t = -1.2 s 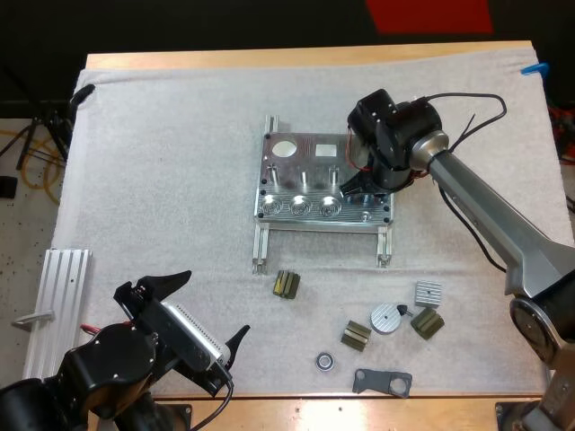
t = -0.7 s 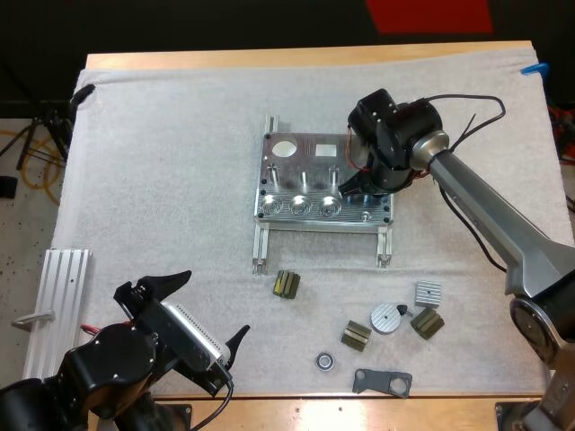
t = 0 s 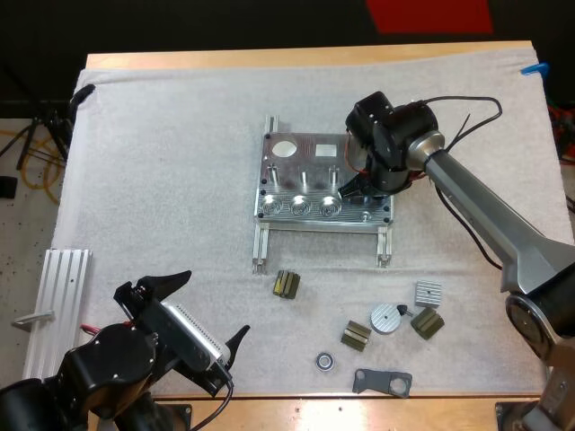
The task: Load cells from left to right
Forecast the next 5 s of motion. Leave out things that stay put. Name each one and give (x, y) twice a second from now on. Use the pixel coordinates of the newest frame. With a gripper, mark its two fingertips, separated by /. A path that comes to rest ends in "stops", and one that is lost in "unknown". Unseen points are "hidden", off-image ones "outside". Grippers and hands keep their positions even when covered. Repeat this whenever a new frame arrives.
robot's left gripper: (191, 281)/(248, 325) (191, 281)/(248, 325) (191, 281)/(248, 325) (191, 281)/(248, 325) (193, 246)/(256, 286) (153, 169)/(220, 188) (113, 163)/(186, 176) (67, 254)/(151, 269) (81, 336)/(159, 351) (94, 325)/(167, 338) (132, 302)/(195, 314)
robot's right gripper: (379, 191)/(389, 183) (378, 189)/(388, 181) (373, 187)/(396, 169) (367, 169)/(396, 147) (383, 143)/(417, 118) (419, 152)/(455, 128) (536, 124)/outside (572, 211)/outside outside (569, 303)/outside (546, 304)/outside

